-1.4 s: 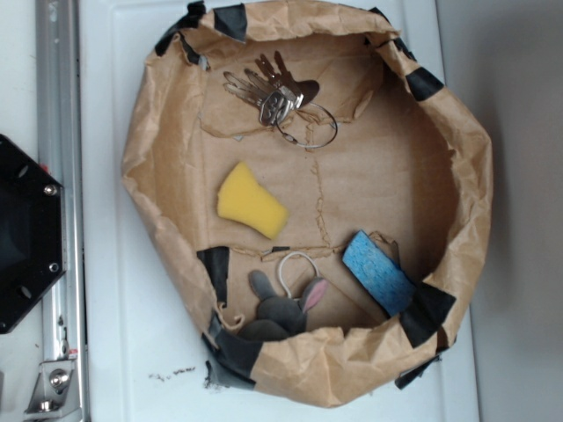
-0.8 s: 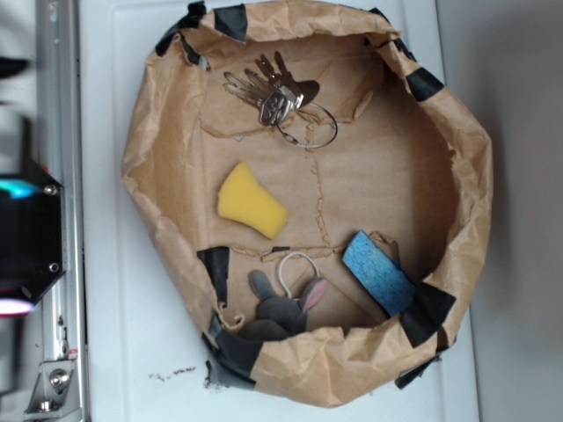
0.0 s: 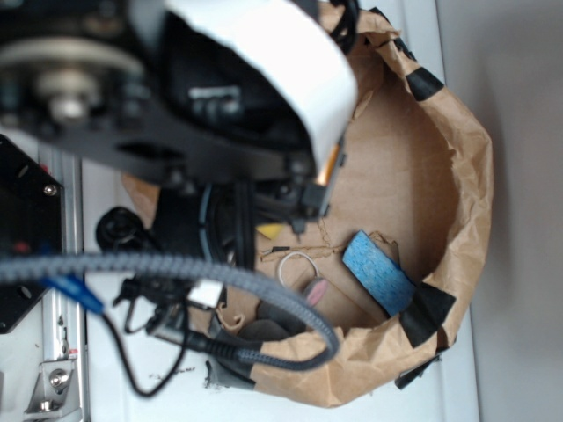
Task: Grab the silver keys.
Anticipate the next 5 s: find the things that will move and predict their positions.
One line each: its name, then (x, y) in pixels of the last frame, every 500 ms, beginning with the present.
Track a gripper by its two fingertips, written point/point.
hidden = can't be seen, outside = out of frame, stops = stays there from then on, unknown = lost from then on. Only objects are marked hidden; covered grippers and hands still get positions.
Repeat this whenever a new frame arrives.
yellow sponge: (251, 201) (251, 201) (251, 201) (251, 201) (251, 201) (254, 199) (255, 198) (223, 191) (213, 189) stops
black robot gripper: (198, 237)/(242, 79) (255, 213)/(299, 85) (287, 169)/(327, 62) (287, 178)/(327, 73) (283, 180)/(324, 76) (289, 177)/(325, 79) (290, 173)/(324, 79) (289, 168)/(321, 80) (289, 149)/(312, 90) (291, 129)/(301, 106) (291, 124)/(297, 110)

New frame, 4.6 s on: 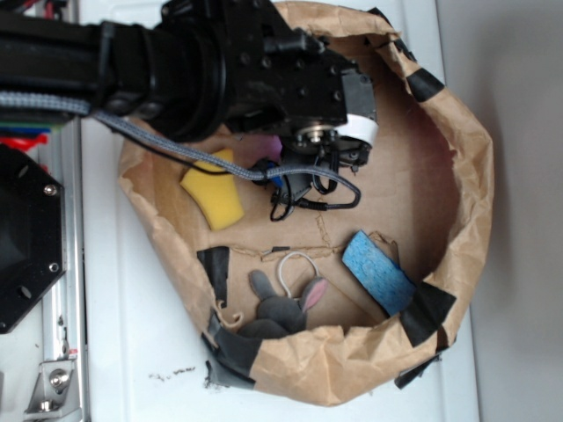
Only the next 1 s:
black robot gripper: (292, 125)/(299, 109) (285, 124)/(291, 110) (243, 126)/(250, 110)

